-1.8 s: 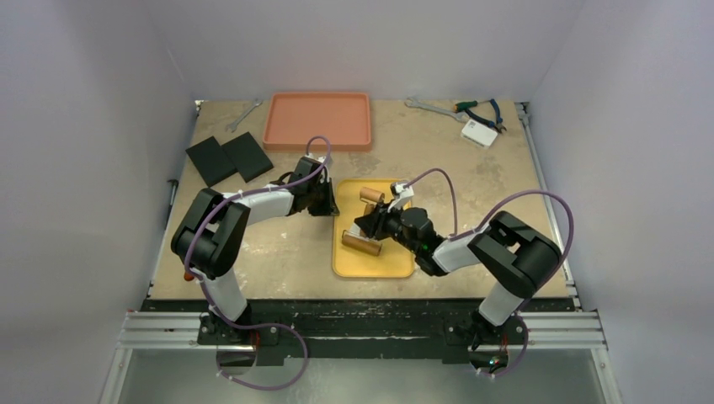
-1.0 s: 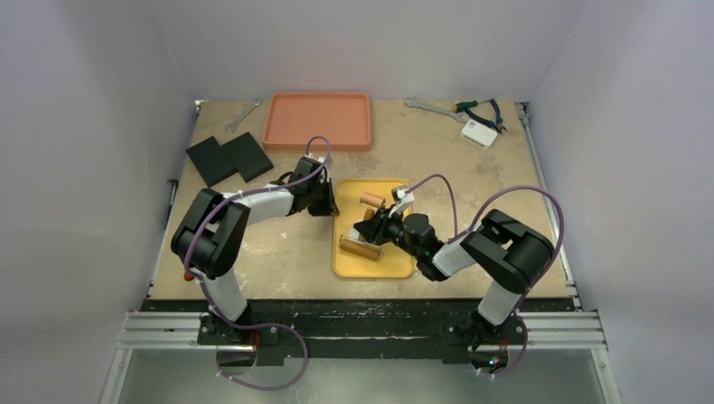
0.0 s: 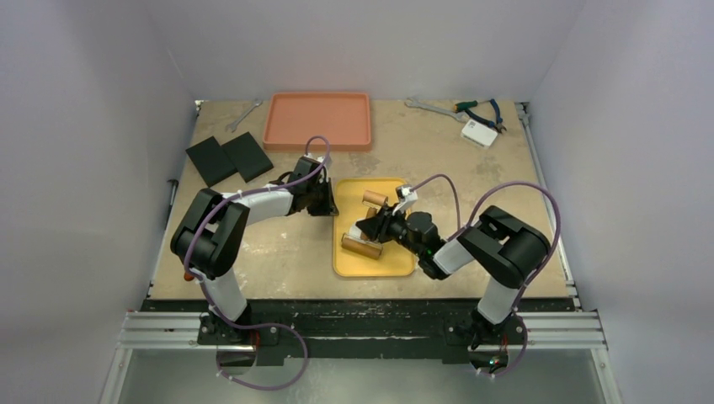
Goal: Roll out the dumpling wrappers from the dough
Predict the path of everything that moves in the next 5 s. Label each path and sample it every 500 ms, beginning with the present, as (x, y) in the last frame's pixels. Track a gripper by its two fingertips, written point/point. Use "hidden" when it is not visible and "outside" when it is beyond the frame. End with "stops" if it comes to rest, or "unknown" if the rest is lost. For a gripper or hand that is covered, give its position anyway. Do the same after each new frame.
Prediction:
wooden double-ended roller: (367, 224) (367, 217) (367, 217) (369, 220) (368, 221) (367, 217) (366, 212) (365, 211) (362, 213) (363, 215) (367, 209)
robot's right gripper: (361, 223)/(366, 222) (360, 214)/(367, 212) (361, 216)/(367, 214) (361, 219)/(368, 217) (360, 225)/(366, 221) (355, 209)/(361, 206) (358, 208)/(365, 206) (347, 214)/(354, 212) (364, 203)/(370, 202) (359, 210)/(366, 209) (356, 211)/(363, 210)

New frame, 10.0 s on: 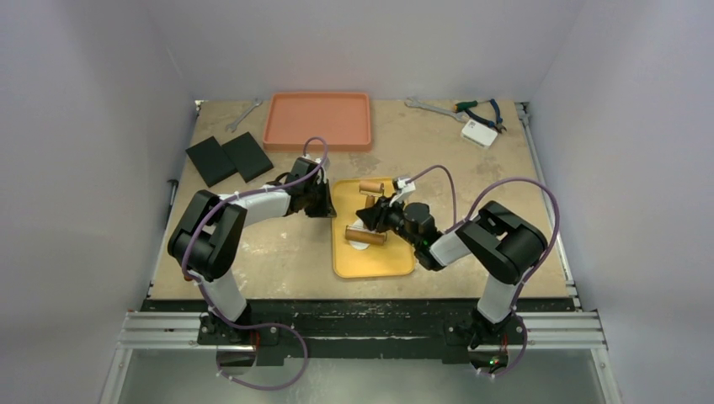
wooden double-ended roller: (368, 213) (367, 220) (363, 230) (369, 222) (369, 216) (374, 207) (369, 207) (366, 207) stops
robot's right gripper: (360, 214)/(366, 212) (358, 221)/(365, 219) (354, 233)/(361, 230) (361, 212)/(368, 209) (360, 212)/(367, 211) (366, 203)/(373, 202) (359, 203)/(366, 203) (362, 202)/(369, 202) (362, 190)/(369, 189) (353, 202)/(359, 201) (353, 201)/(360, 200)

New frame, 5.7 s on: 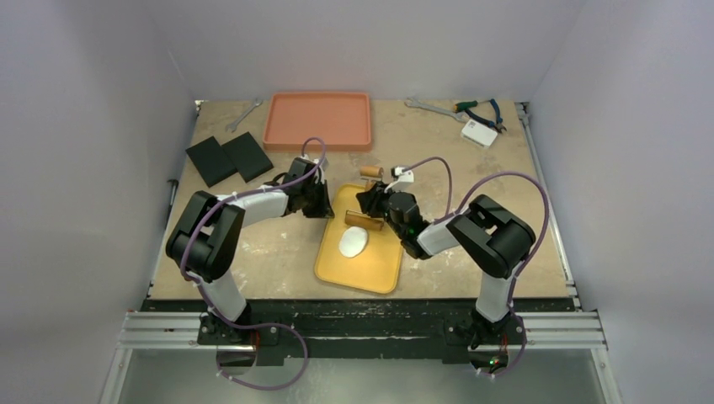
wooden double-ended roller: (367, 198) (368, 189) (364, 187) (359, 188) (356, 199) (353, 205) (352, 204) (351, 204) (351, 205) (349, 205) (346, 213)
robot's left gripper: (333, 214)/(333, 214) (333, 215)/(333, 215) (334, 203)/(342, 204) (337, 167)/(346, 172) (321, 138)/(334, 160) (340, 167)/(345, 194) (342, 169)/(347, 196) (350, 187)/(352, 204) (351, 198)/(351, 206) (349, 198)/(351, 205) (350, 210)/(353, 215)
robot's right gripper: (359, 195)/(366, 195) (356, 182)/(363, 179) (349, 190)/(355, 183) (348, 195)/(352, 187) (346, 207)/(350, 198) (344, 205)/(347, 196) (342, 205)/(345, 196) (341, 207)/(344, 198) (340, 211)/(342, 202) (340, 214)/(343, 202) (347, 225)/(361, 202)

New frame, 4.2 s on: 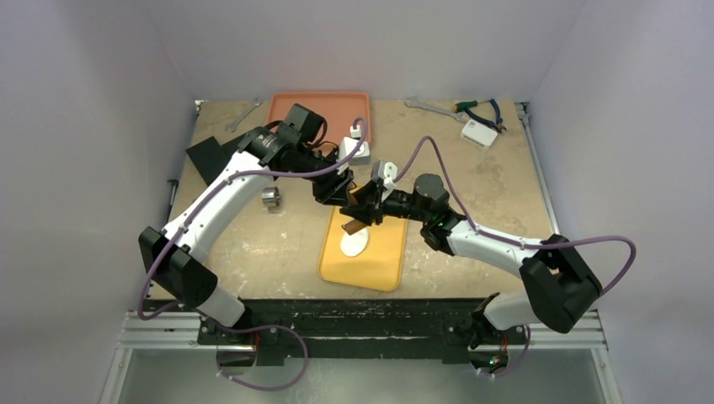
wooden double-ended roller: (350, 205) (347, 204) (346, 221) (352, 218) (355, 214) stops
robot's left gripper: (351, 196)/(352, 203) (349, 201)/(352, 207) (351, 218)/(353, 224) (354, 215)/(357, 222) (359, 218)/(362, 224) (355, 206)/(358, 214) (361, 206)/(364, 213) (360, 216)/(362, 223) (360, 211)/(362, 218) (363, 214)/(366, 221) (366, 219)/(368, 226)
robot's right gripper: (340, 211)/(343, 201) (338, 220)/(348, 196) (354, 224)/(369, 201) (376, 236)/(393, 227) (393, 232)/(403, 233) (392, 228)/(396, 228) (400, 216)/(414, 217) (403, 225)/(404, 225) stops

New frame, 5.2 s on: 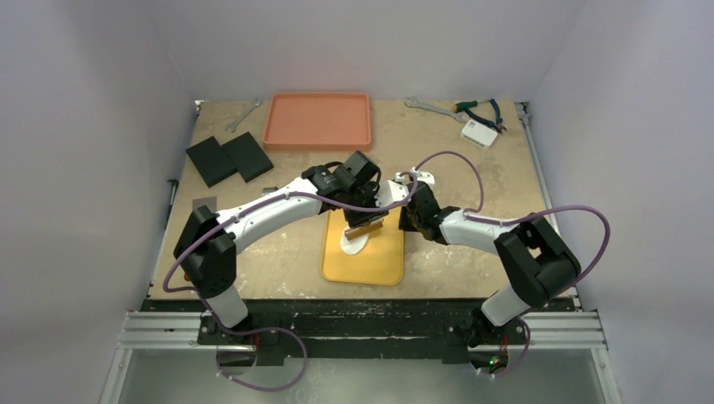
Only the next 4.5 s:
wooden double-ended roller: (359, 211) (357, 210) (359, 212) (357, 218) (347, 219) (346, 219) (349, 220) (346, 217) stops
robot's left gripper: (366, 219)/(368, 226) (363, 214)/(365, 221) (366, 225)/(367, 232) (364, 231)/(364, 239) (351, 225)/(353, 233) (356, 212)/(359, 217) (350, 215)/(354, 219) (344, 212)/(348, 216) (347, 213)/(351, 217) (338, 207)/(342, 211)

